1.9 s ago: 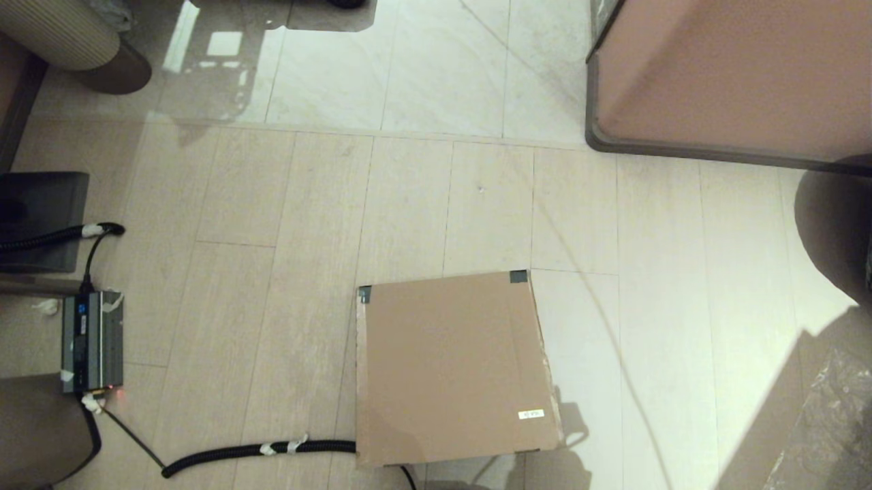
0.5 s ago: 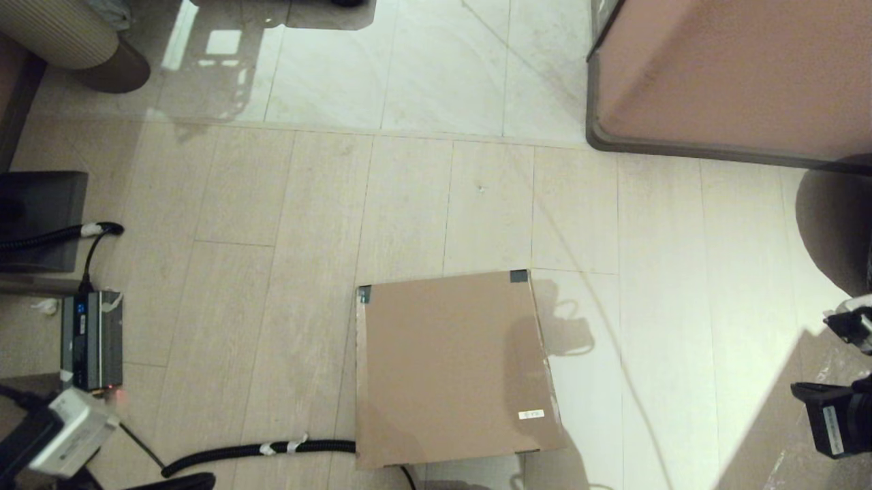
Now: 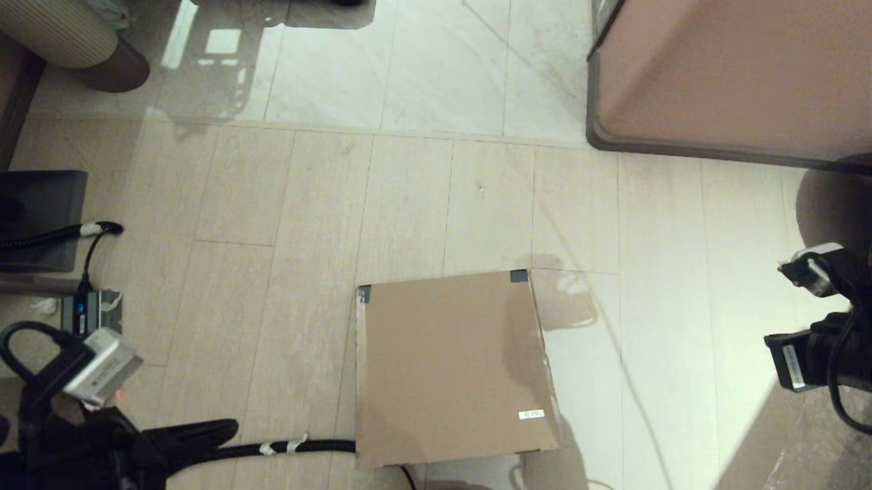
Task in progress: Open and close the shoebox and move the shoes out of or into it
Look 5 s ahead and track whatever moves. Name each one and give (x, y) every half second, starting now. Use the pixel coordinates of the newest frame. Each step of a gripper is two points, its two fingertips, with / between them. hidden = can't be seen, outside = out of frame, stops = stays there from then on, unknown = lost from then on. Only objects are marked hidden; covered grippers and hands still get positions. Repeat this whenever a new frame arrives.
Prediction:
robot's left gripper: (225, 425)/(227, 427) (249, 430)/(250, 431) (266, 412)/(267, 412) (288, 401)/(289, 401) (296, 394)/(297, 394) (312, 406)/(314, 406) (325, 396)/(326, 396) (348, 390)/(350, 390) (351, 388)/(353, 388) (355, 380)/(357, 380) (347, 354)/(348, 353)
robot's right gripper: (763, 335)/(766, 335) (740, 380)/(742, 380) (720, 370)/(722, 370) (671, 371)/(673, 371) (632, 367)/(633, 367) (573, 375)/(575, 375) (563, 378)/(565, 378) (555, 374)/(556, 374) (551, 384)/(553, 384) (544, 386)/(545, 386) (549, 374)/(551, 375)

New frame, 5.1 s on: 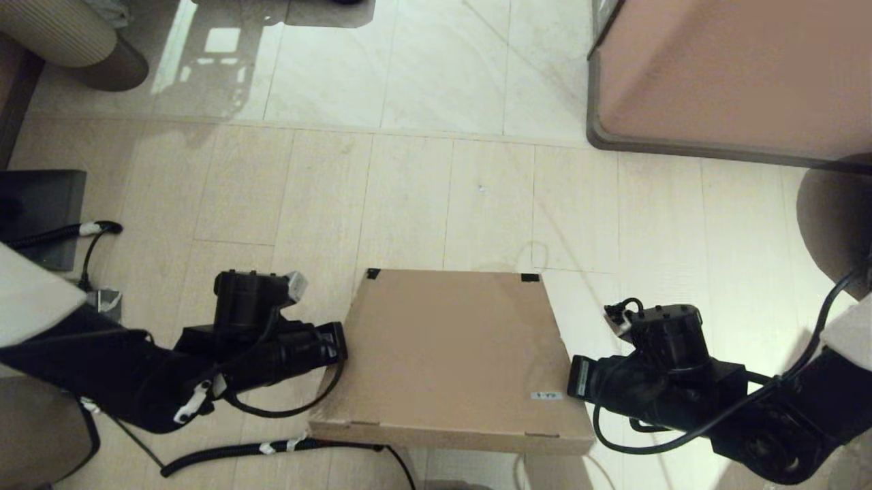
brown cardboard shoebox with hinged lid: (452, 363) (452, 356) (441, 342) (440, 339) (440, 331) (449, 291) (449, 269) (448, 270) (447, 275) stops
robot's left gripper: (346, 349)/(348, 348) (344, 315)/(346, 314) (330, 271)/(331, 270) (284, 207)/(285, 206) (243, 203)/(245, 202) (240, 210)/(241, 209) (238, 244)/(240, 242) (216, 303)/(218, 302) (184, 343)/(186, 342) stops
robot's right gripper: (549, 373)/(551, 374) (554, 359)/(555, 361) (552, 335)/(553, 337) (553, 334)/(554, 336) (554, 312)/(555, 314) (555, 253)/(555, 256) (557, 235)/(557, 237) (521, 348)/(523, 348) (464, 344)/(466, 344) (419, 319)/(453, 317) (406, 303)/(452, 299)

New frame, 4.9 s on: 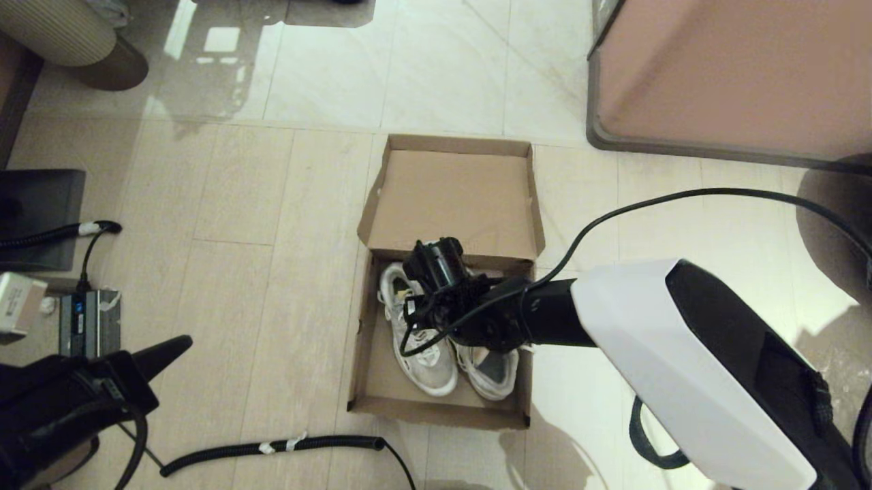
white sneaker: (418, 329) (418, 329) (418, 329) (418, 329) (417, 328) (414, 319) (410, 320) (437, 325) (534, 288) (625, 287) (620, 305)
robot's left gripper: (179, 346)/(181, 346) (176, 344)/(178, 343) (166, 353)/(168, 353) (160, 357)/(162, 357) (159, 352)/(161, 352) (159, 353)/(161, 353) (152, 361)/(155, 361) (148, 372)/(150, 372) (140, 382)/(142, 382) stops
robot's right gripper: (406, 305)/(451, 300) (409, 298)/(458, 292) (407, 299)/(456, 289) (401, 286)/(451, 279) (413, 294)/(429, 291) (417, 291)/(421, 290) (405, 290)/(410, 289) (402, 290)/(407, 288) (522, 225)/(527, 224) (654, 232)/(660, 233) (650, 265)/(656, 267)

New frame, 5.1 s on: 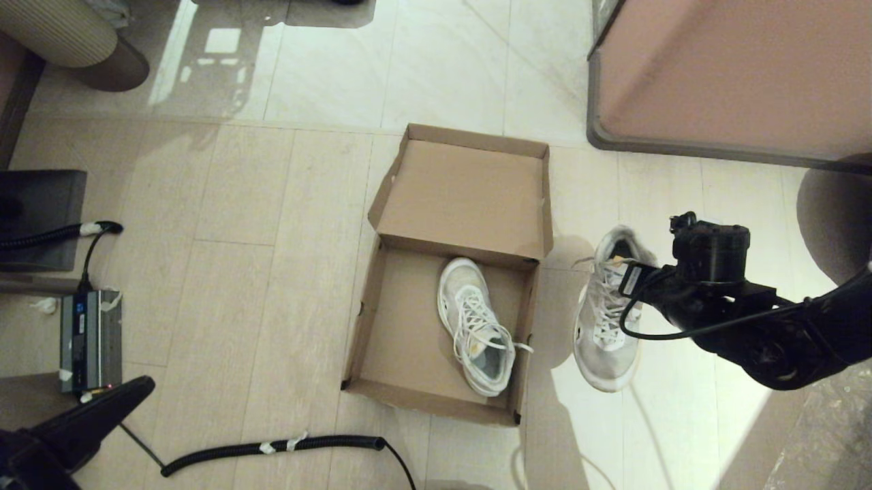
white sneaker: (612, 309) (590, 315) stops
robot's left gripper: (142, 382)/(144, 382) (138, 381)/(141, 381) (138, 382)/(141, 382) (141, 387)/(143, 387) (140, 351)/(143, 351) (159, 297)/(161, 296) (166, 306)/(168, 306) (165, 312)/(168, 312) (164, 317)/(166, 317) (161, 326)/(164, 326) (153, 339)/(155, 339)
robot's right gripper: (640, 269)/(644, 271) (609, 280)/(616, 281) (593, 277)/(629, 285) (522, 306)/(574, 302) (470, 377)/(526, 359) (450, 389)/(503, 371) (438, 373)/(489, 358) (438, 345)/(486, 335) (454, 333)/(485, 329) (466, 330)/(474, 328) (452, 337)/(461, 336)

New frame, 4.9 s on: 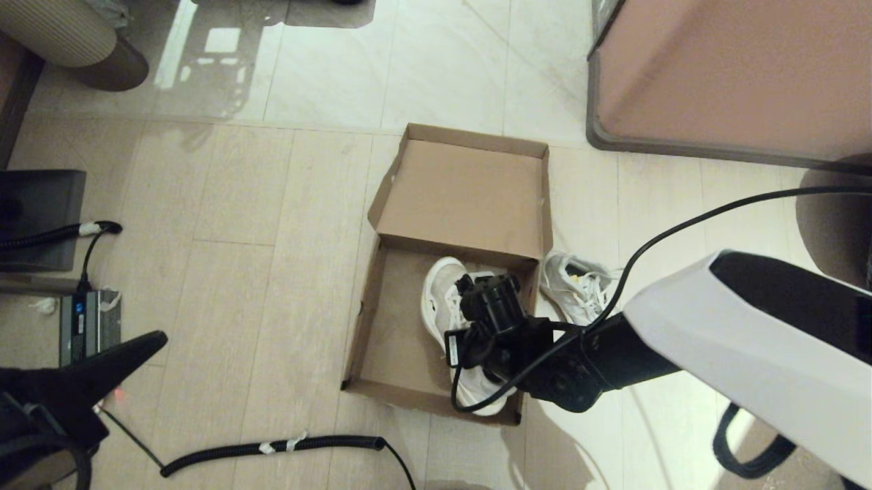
white sneaker: (465, 335) (452, 335) (521, 261) (619, 252) (687, 223) (652, 236) (644, 244) (637, 251) (630, 257) stops
robot's left gripper: (155, 339)/(157, 339) (136, 332)/(139, 332) (136, 333)/(139, 332) (136, 333)/(139, 333) (126, 355)/(128, 355) (108, 359)/(111, 360) (107, 361)/(110, 361) (102, 374)/(105, 374) (87, 368)/(89, 368) (97, 377)/(99, 377) (101, 385)/(104, 385)
robot's right gripper: (454, 333)/(463, 332) (434, 330)/(446, 330) (504, 222)/(514, 231) (634, 209)/(639, 220) (706, 201)/(703, 211) (677, 222)/(672, 229) (667, 232)/(662, 238) (665, 237)/(660, 243) (674, 226)/(654, 251) (645, 212)/(644, 259) (622, 242)/(670, 275)

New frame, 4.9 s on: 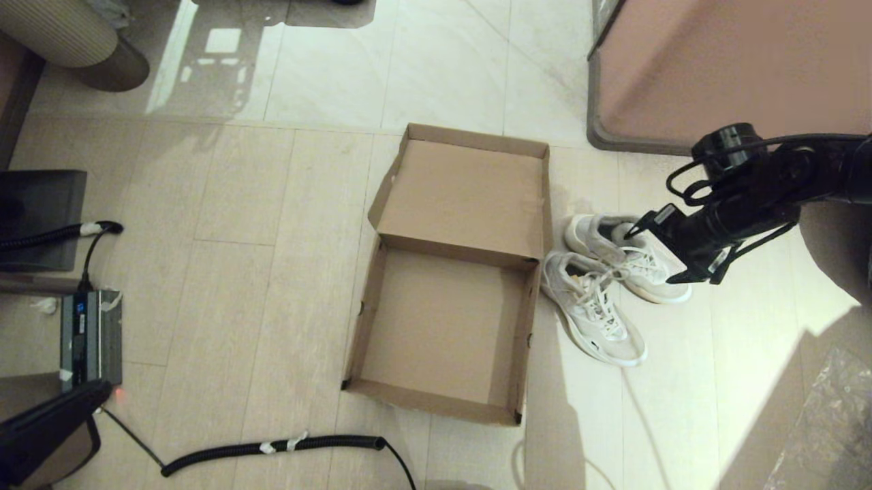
white sneaker: (594, 310) (594, 310) (594, 310) (594, 310) (594, 310) (591, 310) (589, 305) (608, 303) (569, 313) (511, 325) (462, 328)
white sneaker: (628, 259) (628, 259) (628, 259) (628, 259) (628, 259) (627, 262) (625, 273) (644, 268) (604, 263) (542, 270) (490, 282)
robot's left gripper: (100, 383)/(103, 384) (109, 395)/(111, 396) (119, 404)/(121, 404) (121, 406)/(123, 406) (121, 408)/(124, 408) (123, 408)/(126, 409) (124, 408)/(127, 408) (123, 412)/(126, 413) (114, 407)/(117, 407) (109, 407)/(111, 407) (100, 419)/(103, 419)
robot's right gripper: (628, 233)/(667, 276) (602, 249)/(657, 266) (600, 250)/(650, 234) (584, 267)/(629, 246) (570, 267)/(614, 247) (576, 273)/(604, 261) (593, 269)/(602, 266) (623, 258)/(634, 254) (592, 253)/(603, 247) (517, 280)/(527, 272) (457, 287)/(467, 279)

